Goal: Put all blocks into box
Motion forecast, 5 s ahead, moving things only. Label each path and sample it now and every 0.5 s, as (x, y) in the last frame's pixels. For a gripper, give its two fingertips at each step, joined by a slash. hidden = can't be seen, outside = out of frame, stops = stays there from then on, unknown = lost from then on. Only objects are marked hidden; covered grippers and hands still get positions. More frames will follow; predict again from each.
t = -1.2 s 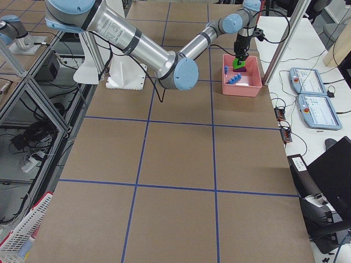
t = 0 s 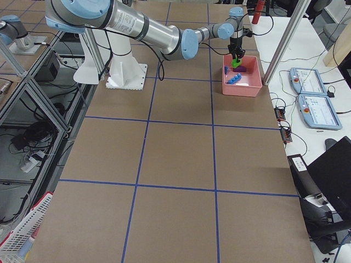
green block: (236, 63) (234, 67) (232, 70) hidden hidden (231, 71) stops
robot's right gripper: (234, 60)/(238, 62) (231, 57)/(239, 62) (234, 55)/(242, 61) (238, 59)/(244, 67) (230, 84)/(236, 94) (211, 121)/(219, 133) (183, 155)/(188, 171) (161, 169)/(163, 188) (154, 172)/(154, 191) (156, 171)/(156, 190) (156, 170)/(157, 189)

